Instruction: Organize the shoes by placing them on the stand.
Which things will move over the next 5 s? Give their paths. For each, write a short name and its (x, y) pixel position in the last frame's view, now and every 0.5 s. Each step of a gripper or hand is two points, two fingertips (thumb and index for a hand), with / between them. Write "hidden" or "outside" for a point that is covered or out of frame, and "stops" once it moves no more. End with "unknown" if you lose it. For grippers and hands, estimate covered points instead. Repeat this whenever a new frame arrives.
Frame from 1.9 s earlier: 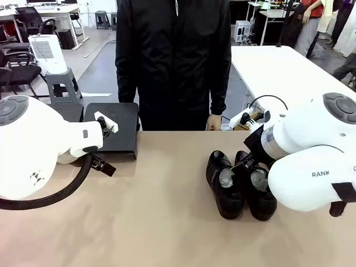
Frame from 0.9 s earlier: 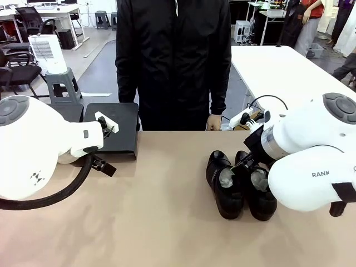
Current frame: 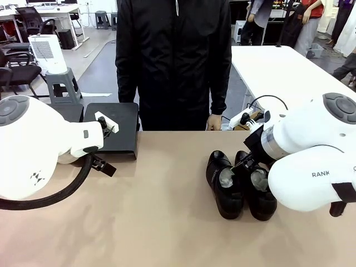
black leather shoe: (276, 156) (276, 156) (276, 156) (276, 156) (276, 156) (276, 155) (262, 140) (229, 105) (202, 76) (200, 74) (198, 71)
hand on the right: (207, 131)/(214, 135) (207, 131)/(214, 135) (207, 131)/(214, 135) (216, 127)/(222, 131) (244, 131)/(262, 133) (262, 142)/(289, 144) (252, 134)/(273, 135) (219, 107)/(232, 111) (194, 84)/(199, 91) (200, 79)/(199, 89) (207, 74)/(199, 86)
robot's left gripper: (112, 171)/(92, 158) (107, 160)/(87, 147) (64, 139)/(41, 129) (17, 125)/outside (23, 125)/(6, 122) stops
robot's right gripper: (253, 155)/(234, 170) (256, 147)/(237, 161) (297, 125)/(279, 135) outside/(350, 144) outside outside outside outside (352, 127)/(332, 135) (344, 127)/(323, 134) (304, 135)/(279, 147)

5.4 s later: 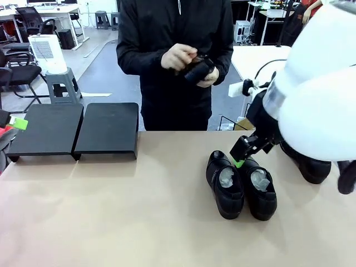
black leather shoe: (225, 185) (225, 185) (225, 185) (225, 185) (225, 185) (225, 185) (224, 185) (223, 185) (214, 183) (191, 182) (177, 194)
black leather shoe: (197, 69) (198, 67) (199, 65) (198, 66) (198, 66) (197, 67) (195, 72) (193, 77) (192, 82) (193, 89) (195, 91)
reddish-brown shoe brush: (186, 62) (188, 58) (189, 56) (190, 55) (190, 55) (190, 56) (187, 62) (185, 68) (185, 73) (188, 78) (189, 76)
hand on the left: (195, 55)/(197, 51) (197, 52)/(199, 47) (198, 49)/(200, 44) (198, 48)/(201, 43) (199, 48)/(201, 43) (199, 49)/(202, 45) (196, 56)/(200, 56) (193, 63)/(198, 66) (194, 67)/(199, 74) (195, 71)/(199, 78) (196, 69)/(201, 75)
hand on the right: (212, 71)/(199, 85) (213, 70)/(199, 82) (214, 69)/(198, 80) (214, 68)/(198, 80) (213, 66)/(198, 80) (211, 65)/(198, 81) (206, 65)/(198, 83) (201, 65)/(197, 84) (199, 64)/(198, 87) (201, 68)/(200, 92) (202, 70)/(207, 89)
robot's right gripper: (265, 152)/(238, 163) (263, 166)/(240, 170) (259, 168)/(244, 169) (256, 171)/(241, 171) (245, 181)/(231, 180) (245, 181)/(231, 179) (244, 186)/(230, 186) (237, 188)/(232, 188) (234, 188)/(233, 188) (205, 184)/(204, 184) (206, 187)/(205, 187)

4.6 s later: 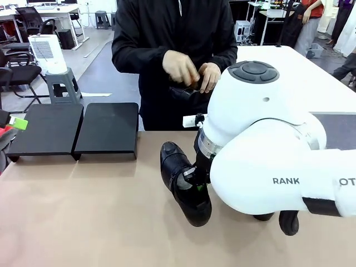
black leather shoe: (185, 184) (175, 197) (157, 206) (153, 207) stops
black leather shoe: (193, 91) (195, 91) (195, 91) (193, 89) (195, 84) (194, 77) (202, 69) (203, 67) (206, 65) (209, 62) (212, 60)
reddish-brown shoe brush: (187, 80) (189, 76) (185, 82) (186, 85) (183, 88) (183, 82) (188, 62) (191, 57) (193, 54) (194, 50) (196, 46)
hand on the left: (194, 72)/(198, 80) (196, 69)/(201, 74) (192, 75)/(197, 82) (194, 77)/(199, 84) (187, 81)/(192, 89) (185, 74)/(189, 75) (188, 60)/(193, 59) (193, 55)/(197, 52) (195, 51)/(199, 48) (196, 47)/(200, 43) (197, 43)/(201, 38)
hand on the right: (201, 70)/(201, 92) (203, 70)/(209, 88) (199, 73)/(208, 89) (198, 72)/(203, 92) (198, 71)/(202, 89) (200, 67)/(203, 82) (214, 65)/(208, 82) (216, 64)/(210, 80) (215, 61)/(205, 75) (215, 57)/(199, 69) (214, 53)/(193, 63)
robot's left gripper: (24, 125)/(6, 123) (24, 125)/(6, 123) (24, 125)/(6, 123) (24, 125)/(6, 123) (24, 125)/(6, 123) (24, 125)/(6, 123) (24, 125)/(6, 123) (73, 129)/(52, 129) (72, 129)/(50, 129) (141, 161)/(110, 163) (158, 180)/(126, 183)
robot's right gripper: (203, 186)/(201, 186) (202, 190)/(201, 191) (167, 215)/(166, 215) (172, 200)/(159, 199) (183, 205)/(154, 201) (184, 206)/(153, 202) (192, 204)/(160, 201) (254, 179)/(218, 172) (258, 175)/(222, 167) stops

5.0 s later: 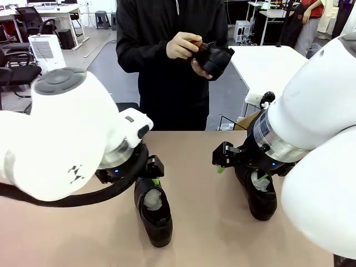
black leather shoe: (153, 207) (153, 207) (153, 207) (153, 207) (153, 207) (153, 207) (151, 207) (149, 207) (129, 202) (93, 189) (76, 162)
black leather shoe: (212, 60) (216, 63) (222, 65) (224, 66) (224, 68) (225, 71) (222, 71) (218, 71) (215, 71) (215, 71) (219, 65)
reddish-brown shoe brush: (196, 46) (196, 54) (195, 55) (194, 56) (192, 60) (191, 64) (192, 64) (196, 63) (197, 62) (198, 59) (199, 52)
hand on the left: (197, 43)/(201, 38) (196, 50)/(201, 47) (198, 51)/(202, 47) (199, 52)/(203, 48) (199, 55)/(203, 52) (199, 59)/(203, 55) (201, 59)/(206, 56) (205, 58)/(210, 54) (208, 56)/(213, 52) (206, 53)/(211, 49) (203, 48)/(207, 43)
hand on the right: (214, 53)/(193, 63) (214, 57)/(195, 66) (219, 60)/(202, 73) (222, 60)/(209, 79) (222, 59)/(213, 83) (222, 58)/(217, 86) (222, 58)/(218, 88) (223, 57)/(217, 87) (220, 58)/(214, 88) (214, 59)/(208, 86) (218, 61)/(199, 77)
robot's left gripper: (158, 180)/(126, 183) (164, 180)/(131, 183) (174, 180)/(141, 190) (184, 189)/(153, 199) (188, 191)/(159, 203) (187, 196)/(162, 206) (175, 204)/(164, 208) (165, 207)/(164, 208) (146, 200)/(145, 200) (119, 196)/(117, 196) (84, 156)/(83, 156)

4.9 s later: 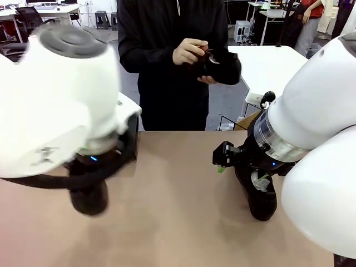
black leather shoe: (89, 171) (23, 126) (24, 127) (26, 118) (29, 111) (30, 115) (30, 118) stops
black leather shoe: (219, 67) (220, 59) (224, 57) (223, 60) (221, 64) (222, 68) (224, 72) (220, 70) (217, 67) (211, 66) (209, 70)
reddish-brown shoe brush: (199, 52) (199, 50) (194, 55) (196, 56) (199, 57) (199, 62) (198, 67) (196, 65) (195, 64) (195, 58) (196, 59)
hand on the left: (204, 48)/(207, 43) (200, 46)/(205, 42) (196, 50)/(200, 51) (198, 51)/(203, 51) (202, 52)/(208, 48) (204, 56)/(210, 54) (207, 61)/(212, 59) (201, 60)/(206, 58) (197, 58)/(201, 60) (198, 51)/(201, 51) (204, 54)/(208, 50)
hand on the right: (218, 61)/(199, 79) (219, 60)/(200, 67) (222, 59)/(209, 66) (220, 60)/(207, 68) (217, 61)/(205, 73) (216, 61)/(214, 81) (215, 62)/(222, 88) (216, 63)/(210, 87) (215, 64)/(200, 79) (212, 63)/(194, 73) (216, 64)/(204, 83)
robot's left gripper: (100, 172)/(99, 173) (31, 126)/(30, 126) (32, 128)/(31, 127) (33, 116)/(31, 116) (37, 109)/(36, 109) (36, 114)/(35, 114) (35, 119)/(34, 118) (37, 121)/(36, 121) (36, 123)/(26, 122) (38, 118)/(12, 116) (39, 117)/(9, 116)

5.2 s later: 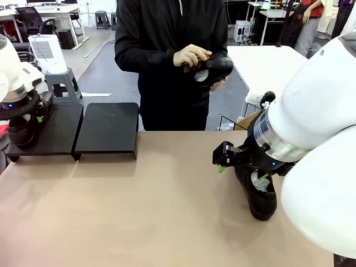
black leather shoe: (209, 72) (205, 72) (206, 70) (208, 67) (210, 65) hidden hidden hidden hidden (273, 156) (273, 156)
reddish-brown shoe brush: (196, 62) (206, 57) (190, 65) (174, 73) (157, 81) (163, 84) (169, 88) (175, 91) (175, 91) (166, 86) (155, 86)
hand on the left: (207, 57)/(211, 53) (215, 51)/(221, 49) (196, 58)/(202, 60) (178, 66)/(182, 72) (159, 73)/(162, 83) (165, 77)/(168, 87) (172, 80)/(173, 91) (178, 83)/(178, 95) (178, 83)/(178, 95) (168, 78)/(170, 90) (156, 78)/(159, 90)
hand on the right: (219, 66)/(212, 90) (217, 67)/(205, 90) (214, 67)/(200, 85) (211, 66)/(195, 80) (208, 65)/(190, 76) outside outside outside outside (209, 127)/(214, 130) (197, 117)/(200, 121)
robot's left gripper: (39, 118)/(9, 116) (72, 119)/(43, 114) (91, 156)/(63, 152) (94, 157)/(67, 152) stops
robot's right gripper: (258, 176)/(222, 168) (258, 176)/(222, 168) (269, 203)/(230, 200) (272, 199)/(233, 197) (290, 165)/(256, 165) (267, 180)/(236, 181) (259, 196)/(230, 194) (260, 189)/(229, 187) (276, 183)/(236, 181) (282, 186)/(242, 182) (281, 168)/(248, 165)

